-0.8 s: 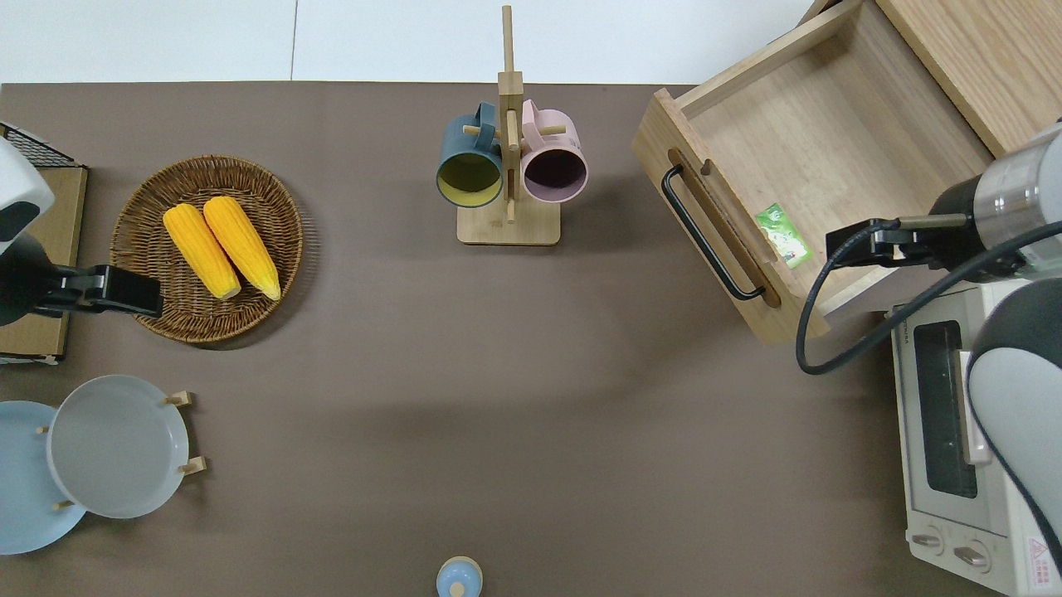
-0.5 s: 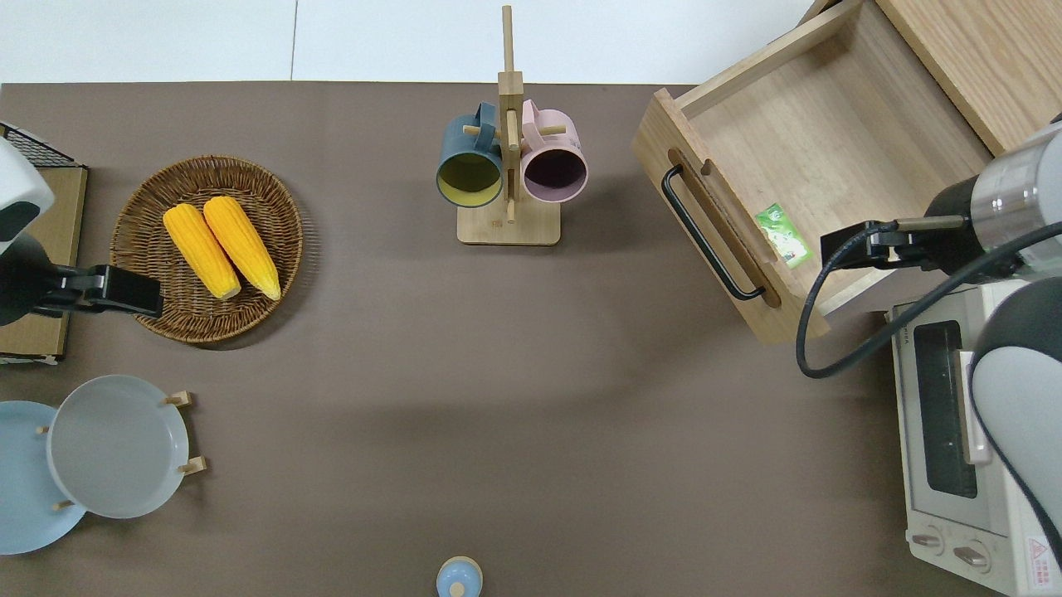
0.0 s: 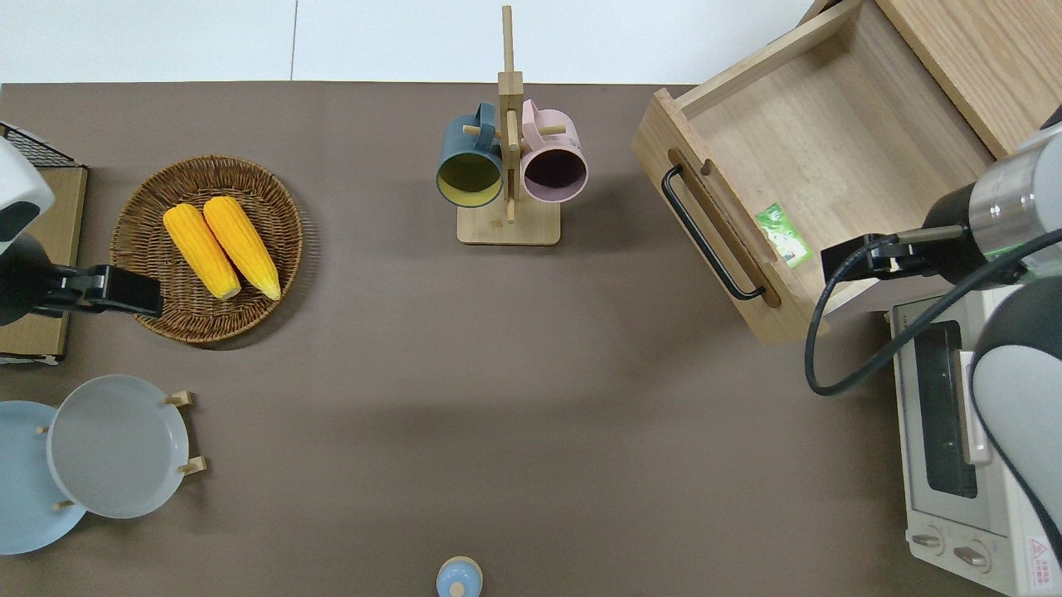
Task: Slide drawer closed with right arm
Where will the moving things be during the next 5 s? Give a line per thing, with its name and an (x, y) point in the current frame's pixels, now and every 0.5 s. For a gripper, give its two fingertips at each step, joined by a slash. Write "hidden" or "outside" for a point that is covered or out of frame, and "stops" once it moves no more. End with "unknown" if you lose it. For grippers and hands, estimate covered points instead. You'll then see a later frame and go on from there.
wooden drawer with black handle: (826, 166) (826, 166) (826, 166) (826, 166) (826, 166) (826, 166) (826, 166) (826, 166) (829, 164) (841, 156) (864, 140)
right gripper: (823, 254)/(828, 277) (851, 249)/(856, 277) (862, 245)/(867, 271) (868, 242)/(873, 267) (831, 243)/(836, 269) (717, 259)/(722, 278) (680, 250)/(687, 265) (693, 233)/(702, 247) (707, 226)/(716, 239) (722, 215)/(730, 229) (747, 199)/(755, 212)

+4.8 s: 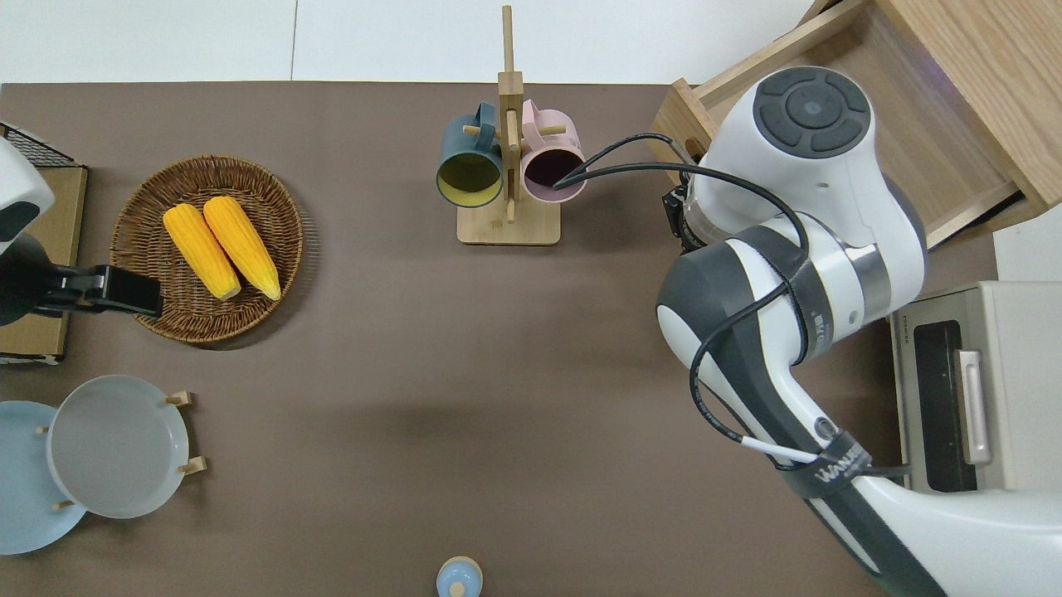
wooden drawer with black handle: (848, 151) (888, 125) (927, 99) (968, 72) (1010, 44) (1024, 34) stops
right gripper: (730, 209)/(738, 222) (773, 185)/(781, 198) (815, 160)/(824, 174) (859, 138)/(867, 151) (903, 123)/(912, 136) (916, 118)/(924, 132) (914, 119)/(922, 132) (879, 132)/(887, 145) (837, 158)/(846, 172) (832, 189)/(840, 206) (827, 220)/(834, 239)

